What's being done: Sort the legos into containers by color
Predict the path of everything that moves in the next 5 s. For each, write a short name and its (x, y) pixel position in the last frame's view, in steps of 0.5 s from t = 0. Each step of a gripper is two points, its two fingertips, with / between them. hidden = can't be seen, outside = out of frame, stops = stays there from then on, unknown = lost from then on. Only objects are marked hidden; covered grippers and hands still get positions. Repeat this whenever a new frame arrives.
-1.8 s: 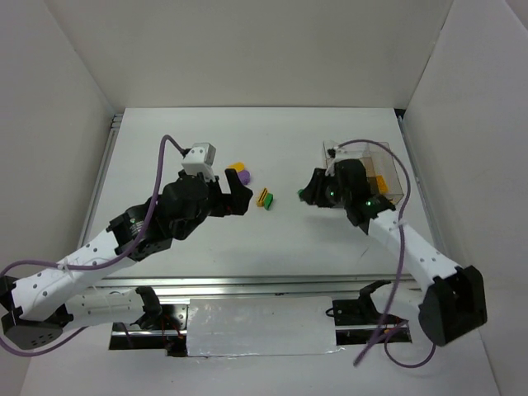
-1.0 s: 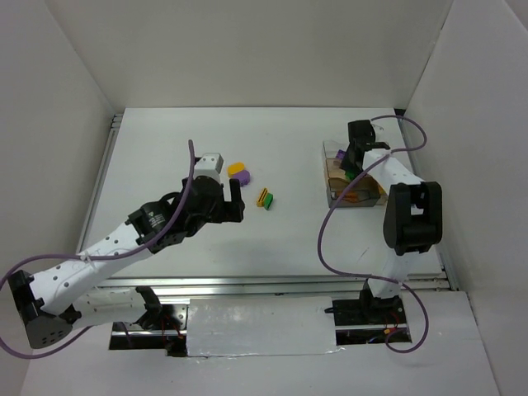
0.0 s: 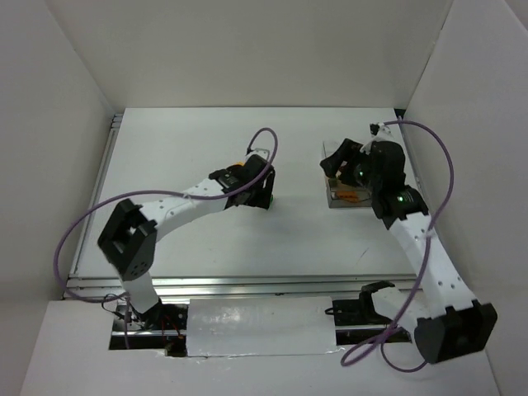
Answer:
yellow lego with black stripes: hidden (262, 200) hidden hidden (268, 210) (275, 206) (276, 241) (273, 247) (273, 244) (271, 243) (264, 242)
green rounded lego: (268, 201) (268, 203) hidden hidden hidden (278, 216) (282, 247) (282, 252) (281, 248) (281, 247) (285, 243)
robot's left gripper: (242, 196)/(264, 201) (254, 198)/(271, 204) (250, 210)/(262, 215) (264, 212)/(274, 223) (262, 215)/(271, 227) (253, 213)/(270, 236) (264, 226)/(271, 253) (272, 243)/(274, 254) (271, 240)/(273, 251) (270, 240)/(272, 251) (263, 237)/(265, 249)
robot's right gripper: (322, 162)/(340, 168) (323, 183)/(341, 186) (316, 190)/(336, 195) (272, 214)/(291, 217) (262, 217)/(270, 218) (272, 212)/(278, 210) (278, 251)/(275, 242) (276, 253)/(274, 244) (276, 260)/(272, 236) (275, 253)/(273, 242) (280, 243)/(280, 233)

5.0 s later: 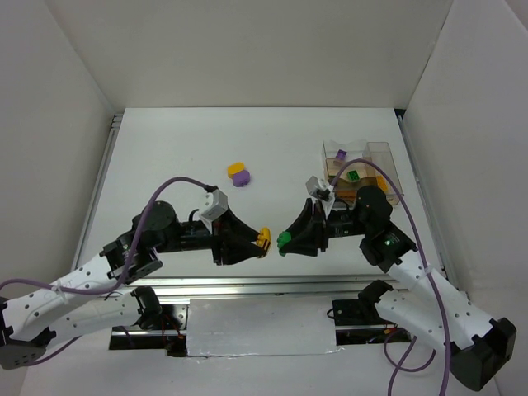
yellow lego with black stripes: (264, 242) (249, 220) (244, 222) (245, 223) (263, 227) (273, 233) (273, 227) (314, 197) hidden hidden (381, 169)
green rounded lego: (285, 243) hidden (348, 171) (345, 173) stops
robot's left gripper: (263, 238)/(265, 250) (245, 217)/(253, 225) (237, 221)/(245, 229) (240, 223)/(248, 230) (262, 223)/(267, 230) (274, 232)/(275, 241) (274, 232)/(275, 241) (242, 203)/(265, 211) (208, 211)/(235, 216) (214, 218)/(241, 224) (196, 200)/(224, 195)
robot's right gripper: (280, 247)/(279, 237) (333, 180)/(343, 184) (351, 162)/(360, 167) (341, 160)/(359, 171) (291, 189)/(302, 184) (281, 236)/(279, 217) (274, 233)/(273, 225) (288, 193)/(294, 191) (383, 156)/(390, 163) (391, 159)/(399, 166) (379, 154)/(395, 168)

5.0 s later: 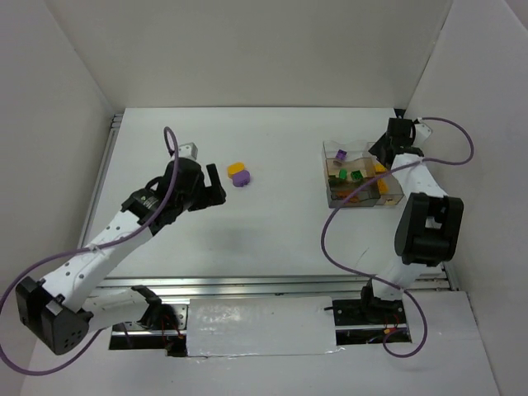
yellow rounded lego: (236, 169) (236, 169) hidden hidden hidden (261, 181) (276, 208) (282, 215) (283, 215) (315, 184) (376, 161)
purple rounded lego: (241, 178) (241, 178) (241, 178) (239, 179) (238, 178) (254, 190) (271, 220) (272, 228) (272, 229) (269, 230) (256, 228)
robot's left gripper: (196, 198)/(224, 193) (215, 174)/(240, 167) (224, 180)/(247, 172) (227, 186)/(249, 179) (230, 183)/(247, 178) (241, 193)/(261, 200) (267, 212)/(278, 231) (271, 219)/(280, 240) (271, 221)/(279, 243) (267, 222)/(277, 242) (247, 224)/(263, 235)
robot's right gripper: (378, 153)/(394, 167) (315, 182)/(336, 192) (313, 203)/(332, 207) (311, 210)/(331, 213) (310, 212)/(330, 215) (309, 205)/(326, 211) (278, 211)/(298, 212) (277, 211)/(285, 212) (277, 210)/(285, 211) (313, 179)/(322, 182) (376, 151)/(385, 157)

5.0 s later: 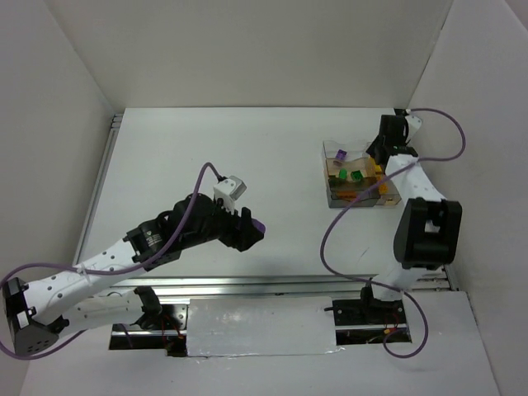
yellow rounded lego: (376, 161) (383, 151) (381, 150) hidden (377, 158) (377, 158) (377, 158) (377, 158) (377, 158) hidden hidden
purple rounded lego: (256, 228) (247, 236) (250, 235) (265, 213) (272, 223) (280, 240) (289, 237) (288, 223) (293, 205) hidden hidden
robot's left gripper: (247, 224)/(263, 235) (238, 231)/(255, 243) (240, 234)/(256, 246) (256, 215)/(270, 224) (276, 220)/(272, 237) (282, 230)/(284, 253) (287, 221)/(294, 248) (285, 215)/(293, 242) (266, 202)/(285, 232) (204, 206)/(236, 217) (176, 224)/(207, 234)
robot's right gripper: (376, 151)/(385, 157) (385, 144)/(394, 148) (380, 138)/(396, 146) (325, 141)/(347, 151) (289, 214)/(292, 203) (291, 214)/(299, 209) (279, 229)/(292, 230) (282, 234)/(288, 234) (291, 208)/(299, 208) (339, 162)/(347, 168) (351, 145)/(357, 151)

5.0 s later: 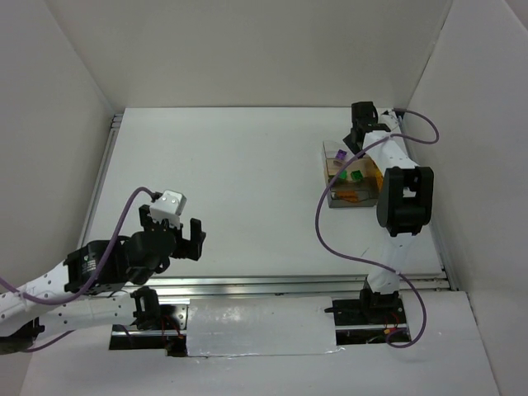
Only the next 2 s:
robot's left gripper: (174, 223)/(205, 233) (177, 223)/(208, 233) (154, 211)/(185, 206) (130, 196)/(161, 184) (90, 217)/(123, 201)
robot's right gripper: (351, 146)/(357, 153) (346, 145)/(357, 160) (338, 135)/(357, 152) (363, 160)/(393, 169) (405, 218)/(437, 221)

